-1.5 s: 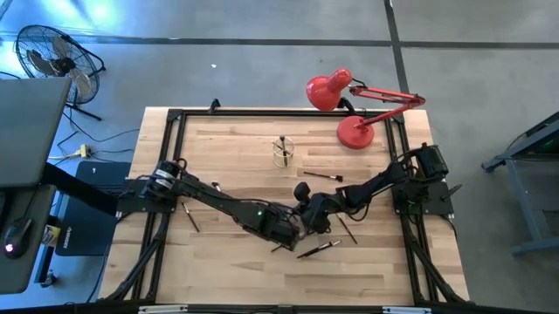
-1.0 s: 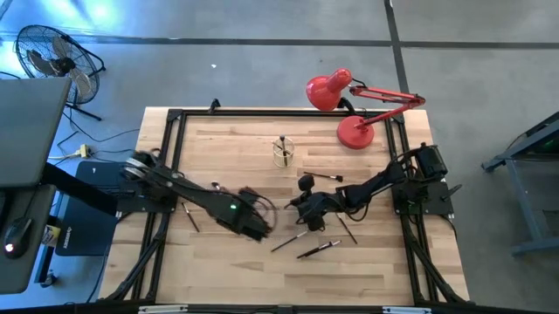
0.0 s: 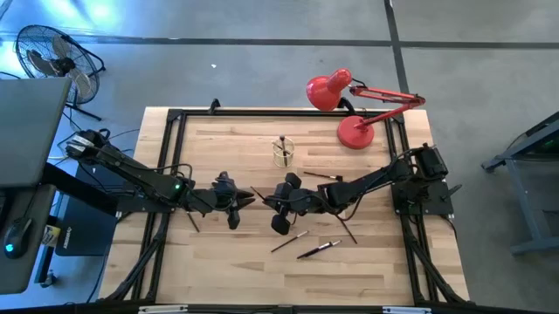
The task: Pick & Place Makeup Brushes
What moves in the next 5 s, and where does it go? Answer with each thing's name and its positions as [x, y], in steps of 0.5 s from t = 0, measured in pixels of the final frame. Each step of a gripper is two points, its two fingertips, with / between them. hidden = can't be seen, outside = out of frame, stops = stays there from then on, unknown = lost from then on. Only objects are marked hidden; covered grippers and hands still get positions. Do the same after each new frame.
thin dark makeup brush: [261, 196] [260, 193] [260, 190] [257, 186] [256, 185] [259, 177] hidden [284, 144] [284, 147] [285, 152] [284, 152]
robot's left gripper: [254, 196]/[255, 200] [258, 187]/[260, 196] [260, 180]/[263, 188] [262, 184]/[262, 185] [259, 181]/[260, 182] [260, 174]/[261, 175] [277, 158]/[278, 159] [286, 135]/[286, 135] [287, 140]/[289, 144] [288, 133]/[291, 140] [302, 140]/[305, 149]
robot's right gripper: [264, 202]/[265, 202] [263, 202]/[264, 202] [260, 195]/[260, 194] [260, 194]/[260, 193] [266, 198]/[270, 191] [304, 186]/[307, 180] [330, 177]/[330, 177] [334, 173]/[334, 172] [340, 162]/[340, 162] [339, 162]/[339, 162] [333, 174]/[333, 173]

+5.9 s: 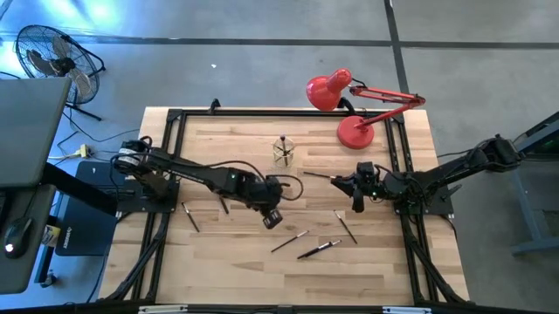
slim silver-tipped makeup brush: [346, 227] [346, 227] [346, 227] [346, 227] [346, 227] [347, 223] [331, 214] [311, 189] [305, 182] [302, 179] [302, 178]
robot's left gripper: [276, 207]/[276, 207] [262, 208]/[262, 208] [251, 213]/[251, 213] [253, 213]/[253, 213] [256, 214]/[256, 214] [258, 214]/[258, 214] [267, 209]/[268, 210] [284, 196]/[286, 205] [296, 176]/[299, 184] [299, 176]/[302, 184] [306, 176]/[308, 185]
robot's right gripper: [331, 182]/[331, 182] [322, 180]/[322, 180] [332, 197]/[333, 196] [336, 209]/[340, 205] [335, 211]/[338, 209] [335, 210]/[335, 209] [321, 199]/[321, 199] [309, 177]/[309, 177] [307, 170]/[307, 170] stops

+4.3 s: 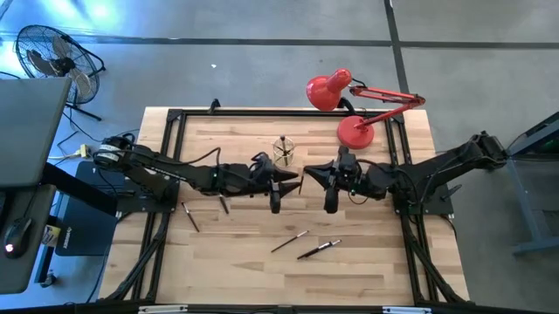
slim silver-tipped makeup brush: [302, 180] [302, 178] [302, 178] [302, 178] [297, 172] [290, 159] [285, 135] [280, 129] [281, 141] [282, 149] [283, 152]
robot's left gripper: [299, 176]/[301, 184] [304, 175]/[306, 184] [306, 180]/[306, 183] [306, 181]/[306, 182] [302, 176]/[302, 176] [291, 160]/[292, 161] [287, 131]/[287, 131] [279, 131]/[279, 131] [283, 139]/[283, 141] [283, 137]/[284, 140] [293, 145]/[293, 145]
robot's right gripper: [306, 169]/[306, 169] [305, 166]/[305, 166] [305, 167]/[305, 167] [304, 170]/[304, 170] [322, 166]/[322, 166] [329, 172]/[329, 172] [330, 158]/[330, 158] [334, 146]/[334, 146] [333, 142]/[333, 142] [332, 142]/[332, 142] [330, 146]/[330, 146]

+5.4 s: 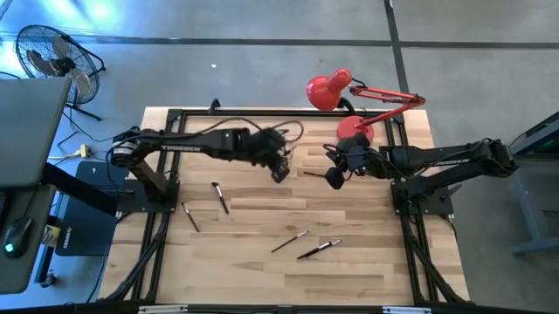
thick black and silver makeup brush: [220, 198] [220, 198] [220, 198] [220, 198] [220, 198] [219, 198] [225, 195] [260, 177] [283, 127] [289, 138] [286, 150]
robot's left gripper: [285, 159]/[285, 159] [258, 201]/[258, 201] [235, 193]/[235, 193] [215, 191]/[218, 192] [213, 190]/[220, 190] [216, 194]/[222, 193] [220, 193]/[222, 193] [269, 172]/[270, 173] [287, 124]/[288, 125] [294, 132]/[294, 134] [292, 132]/[293, 138]
robot's right gripper: [326, 154]/[326, 154] [325, 158]/[326, 158] [325, 158]/[326, 158] [323, 161]/[323, 160] [322, 160]/[322, 160] [322, 163]/[322, 163] [322, 163]/[322, 163] [322, 166]/[322, 166] [322, 164]/[322, 163] [323, 156]/[323, 156] [326, 149]/[326, 149]

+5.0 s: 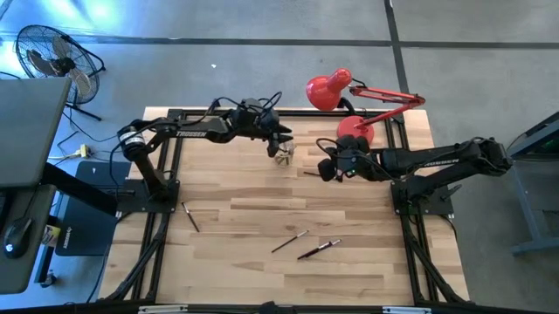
robot's left gripper: [292, 132]/[293, 138] [293, 131]/[294, 138] [298, 146]/[298, 146] [308, 156]/[308, 156] [307, 180]/[307, 181] [312, 189]/[312, 189] [315, 187]/[315, 187] [314, 186]/[315, 189] [305, 178]/[305, 185] [304, 176]/[304, 182] [312, 180]/[312, 183]
robot's right gripper: [326, 149]/[326, 149] [328, 150]/[328, 150] [349, 163]/[349, 163] [353, 177]/[353, 177] [346, 182]/[347, 181] [340, 178]/[343, 173] [338, 180]/[338, 179] [334, 190]/[334, 190] [332, 185]/[332, 185] stops

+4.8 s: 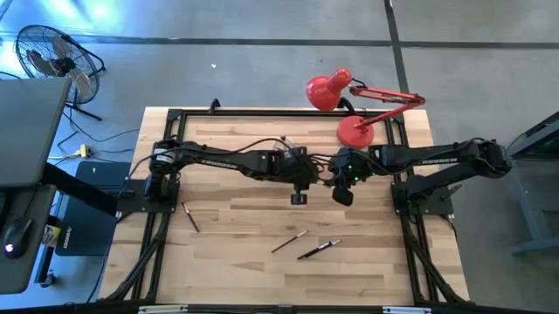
wide-headed black makeup brush: [316, 180] [316, 180] [316, 179] [315, 176] [311, 173] stops
robot's left gripper: [314, 175]/[314, 180] [312, 181]/[312, 184] [309, 182]/[309, 183] [309, 188]/[309, 188] [311, 178]/[312, 178] [316, 167]/[316, 168] [319, 167]/[319, 167] [319, 173]/[319, 173] [319, 173]/[319, 173] [318, 171]/[319, 174] [310, 171]/[311, 174]
robot's right gripper: [328, 184]/[328, 184] [327, 184]/[327, 184] [324, 183]/[324, 183] [330, 179]/[332, 174] [339, 175]/[341, 172] [329, 169]/[329, 166] [317, 165]/[317, 162] stops

